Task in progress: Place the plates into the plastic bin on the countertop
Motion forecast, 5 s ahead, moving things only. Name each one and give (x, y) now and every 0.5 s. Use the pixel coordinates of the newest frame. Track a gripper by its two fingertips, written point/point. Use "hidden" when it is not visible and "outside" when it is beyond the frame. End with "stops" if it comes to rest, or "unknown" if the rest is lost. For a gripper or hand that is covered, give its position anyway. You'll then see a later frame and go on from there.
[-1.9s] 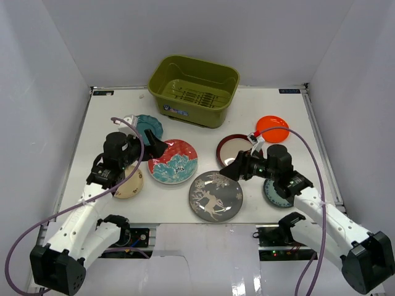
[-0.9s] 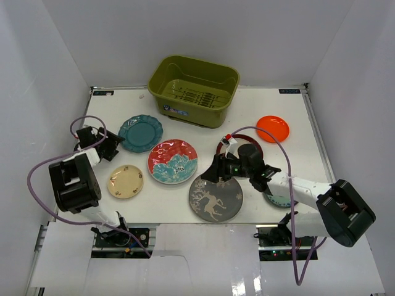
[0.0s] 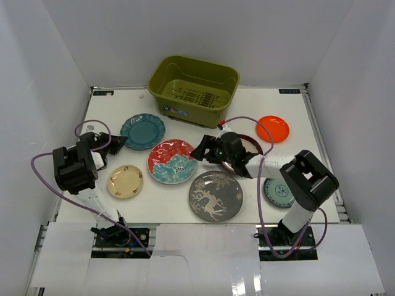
teal scalloped plate: (143, 131) (138, 121) (145, 101) (183, 70) (196, 87) (202, 96) hidden (204, 101) stops
red plate with teal flower: (173, 162) (170, 162) (173, 166) (186, 163) (195, 174) (206, 142) (208, 105) (197, 85) (196, 92) (197, 96) (197, 97)
robot's left gripper: (125, 139)/(126, 138) (118, 132)/(118, 131) (122, 108)/(122, 107) (161, 60)/(161, 60) (180, 78)/(180, 78) (181, 97)/(192, 90) (168, 51)/(183, 45) (166, 136)/(179, 130) (179, 188)/(194, 183) (191, 189)/(202, 187) (197, 189)/(197, 189)
robot's right gripper: (191, 154)/(203, 156) (188, 155)/(193, 156) (190, 157)/(190, 157) (205, 155)/(205, 155) (214, 164)/(215, 164) (227, 147)/(227, 147) (228, 101)/(229, 101) (214, 80)/(214, 81) (207, 86)/(215, 90) (208, 83)/(225, 84) (250, 137)/(251, 138)

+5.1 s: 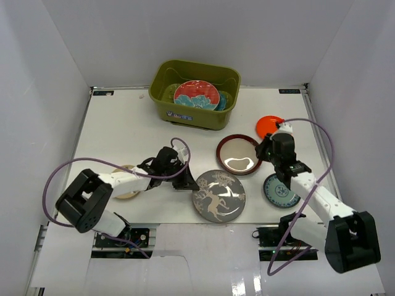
gray reindeer plate: (218, 196) (204, 181) (209, 95) (203, 81) (199, 92) (196, 95) (196, 95) (196, 95) hidden hidden hidden
maroon-rimmed plate: (239, 154) (239, 154) (238, 154) (235, 161) (235, 146) (222, 100) (200, 87) (195, 92) stops
robot's left gripper: (197, 188)/(197, 188) (184, 176)/(184, 176) (185, 95)/(185, 95) (185, 80)/(185, 80) (179, 88)/(189, 82) (171, 63)/(186, 58) (151, 87)/(166, 81) (125, 160)/(140, 151) (123, 188)/(135, 173) (126, 203)/(135, 186) (124, 199)/(128, 190)
robot's right gripper: (256, 147)/(257, 147) (256, 158)/(265, 163) (257, 159)/(257, 160) (255, 165)/(255, 165) (257, 150)/(257, 150) (247, 100)/(247, 100) (219, 81)/(219, 81) (210, 87)/(215, 88) (201, 83)/(218, 82) (209, 145)/(223, 140) (219, 158)/(231, 154)

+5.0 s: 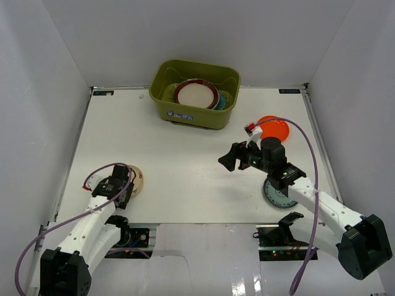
small cream plate: (126, 181) (140, 163) (157, 106) (184, 74) (197, 88) (199, 93) stops
orange plate: (272, 129) (272, 129) (272, 129) (272, 126) (274, 107) (230, 80) (198, 83) (198, 92) stops
small blue patterned plate: (282, 190) (282, 190) (282, 190) (282, 190) (282, 190) (282, 190) (282, 190) (282, 190) (282, 190) (279, 187) (206, 76)
robot's left gripper: (124, 201)/(128, 189) (129, 182)/(129, 181) (140, 114)/(140, 113) (169, 77)/(169, 77) (184, 88)/(184, 88) (179, 79)/(192, 72) (190, 135)/(202, 133) (225, 169)/(240, 170) (257, 184)/(269, 187) (266, 177)/(266, 177) (186, 70)/(186, 70)
robot's right gripper: (219, 159)/(231, 154) (250, 142)/(266, 147) (281, 141)/(287, 150) (282, 136)/(284, 139) (286, 121)/(286, 121) (245, 71)/(245, 71) (209, 85)/(209, 85) (221, 75)/(234, 77) (266, 96)/(270, 96) (268, 102)/(272, 102) (263, 96)/(268, 96)

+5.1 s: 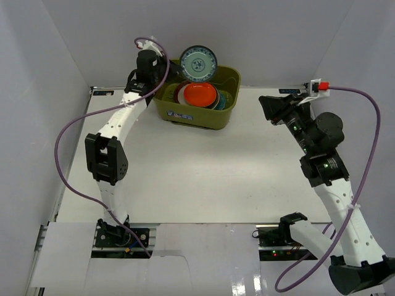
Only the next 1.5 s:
small blue patterned plate: (198, 64) (199, 88) (199, 94) (199, 94)
robot's left gripper: (183, 69)/(183, 69) (179, 89)/(187, 85) (168, 63)/(184, 59) (142, 113)/(160, 119)
robot's right gripper: (261, 96)/(265, 96) (243, 102)/(251, 102) (245, 101)/(264, 100) (285, 107)/(309, 106)

